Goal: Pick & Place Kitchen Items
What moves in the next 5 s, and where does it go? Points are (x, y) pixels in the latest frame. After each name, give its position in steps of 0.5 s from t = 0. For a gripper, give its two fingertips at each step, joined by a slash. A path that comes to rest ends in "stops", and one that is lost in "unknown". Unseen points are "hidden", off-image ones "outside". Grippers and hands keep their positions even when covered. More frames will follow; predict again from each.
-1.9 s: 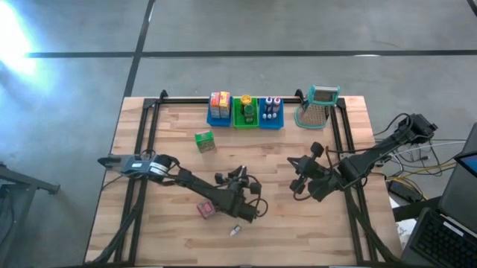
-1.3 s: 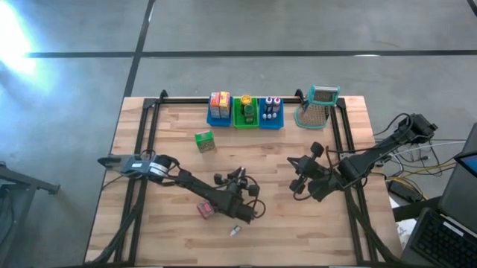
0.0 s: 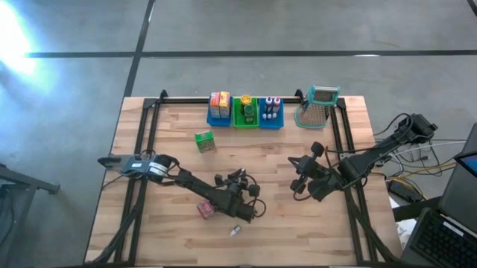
robot's left gripper: (245, 169)/(242, 169) (253, 171)/(245, 170) (248, 166)/(239, 167) (229, 165)/(229, 175) (232, 173)/(233, 183) (231, 170)/(233, 179) (229, 171)/(230, 181) (226, 162)/(227, 171) (235, 161)/(236, 169) (229, 168)/(230, 176) (240, 169)/(241, 176)
robot's right gripper: (288, 158)/(288, 158) (288, 159)/(288, 159) (288, 161)/(288, 160) (287, 161)/(287, 161) (287, 162)/(287, 162) (280, 156)/(280, 156) (281, 138)/(281, 138) (279, 124)/(279, 124) (279, 116)/(279, 115) stops

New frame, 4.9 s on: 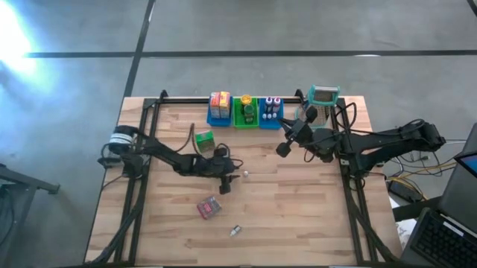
small bottle with white cap: (245, 174) (245, 174) (245, 174) (246, 175) (248, 174) (253, 170) (256, 166) (258, 163) (262, 152) (270, 132) (272, 119)
robot's left gripper: (238, 168)/(239, 175) (244, 171)/(245, 178) (245, 173)/(246, 178) (246, 173)/(246, 178) (247, 173)/(248, 177) (251, 167)/(252, 171) (259, 160)/(259, 165) (260, 160)/(260, 164) (250, 153)/(251, 161) (248, 140)/(251, 150) (247, 136)/(251, 145)
robot's right gripper: (277, 118)/(277, 118) (277, 119)/(277, 119) (277, 119)/(277, 119) (277, 122)/(277, 122) (267, 155)/(268, 152) (259, 169)/(259, 161) (258, 167)/(258, 160) (258, 164)/(258, 161) (266, 147)/(266, 145) (272, 119)/(273, 118) (268, 117)/(269, 115)

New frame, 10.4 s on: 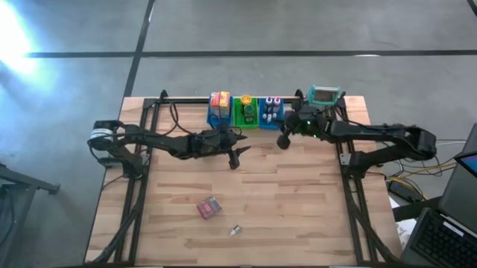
robot's left gripper: (247, 137)/(250, 146) (242, 146)/(244, 155) (227, 155)/(229, 164) (225, 158)/(227, 167) (223, 156)/(225, 165) (223, 158)/(225, 166) (222, 159)/(224, 167) (222, 159)/(224, 167) (220, 160)/(223, 168) (224, 160)/(227, 169) (222, 171)/(224, 180)
robot's right gripper: (270, 121)/(270, 121) (268, 165)/(268, 165) (268, 197)/(266, 194) (254, 221)/(249, 213) (241, 236)/(235, 228) (236, 237)/(231, 230) (235, 236)/(232, 231) (233, 233)/(232, 231) (239, 232)/(239, 231) (253, 211)/(253, 211) (247, 217)/(246, 213)

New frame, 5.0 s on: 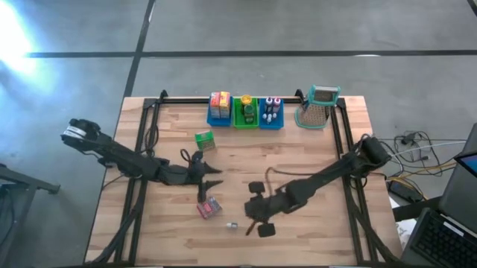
small bottle with white cap: (232, 225) (232, 225) hidden hidden hidden hidden hidden hidden (244, 188) (248, 191) (254, 194)
robot's left gripper: (222, 171)/(224, 180) (226, 200)/(225, 209) (235, 217)/(233, 226) (235, 218)/(235, 227) (235, 219)/(234, 229) (236, 221)/(235, 230) (237, 222)/(237, 227) (262, 207)/(263, 213) (247, 188)/(247, 194) (250, 189)/(249, 196) (255, 190)/(255, 197)
robot's right gripper: (247, 217)/(246, 213) (258, 198)/(259, 191) (275, 189)/(277, 181) (277, 187)/(278, 181) (276, 186)/(278, 181) (277, 185)/(277, 182) (277, 185)/(277, 182) (271, 190)/(272, 185) (268, 191)/(268, 187) (266, 197)/(266, 186) (263, 195)/(264, 183)

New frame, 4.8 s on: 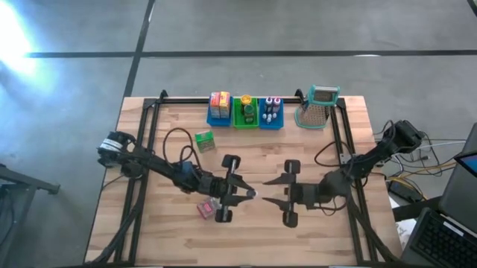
small bottle with white cap: (252, 194) (257, 193) (258, 189) (257, 188) (257, 188) (256, 185) (263, 166) (277, 130) (265, 116) hidden hidden
robot's left gripper: (253, 190)/(252, 196) (259, 189)/(258, 196) (261, 185)/(260, 192) (260, 184)/(259, 191) (260, 184)/(259, 191) (264, 181)/(263, 192) (243, 157)/(243, 174) (223, 151)/(226, 165) (216, 148)/(219, 161) (214, 141)/(219, 154) (214, 139)/(219, 151)
robot's right gripper: (263, 197)/(264, 184) (263, 195)/(264, 183) (264, 196)/(265, 183) (262, 190)/(263, 181) (262, 188)/(262, 184) (260, 185)/(260, 182) (269, 168)/(269, 166) (286, 132)/(286, 131) (280, 122)/(281, 121) stops

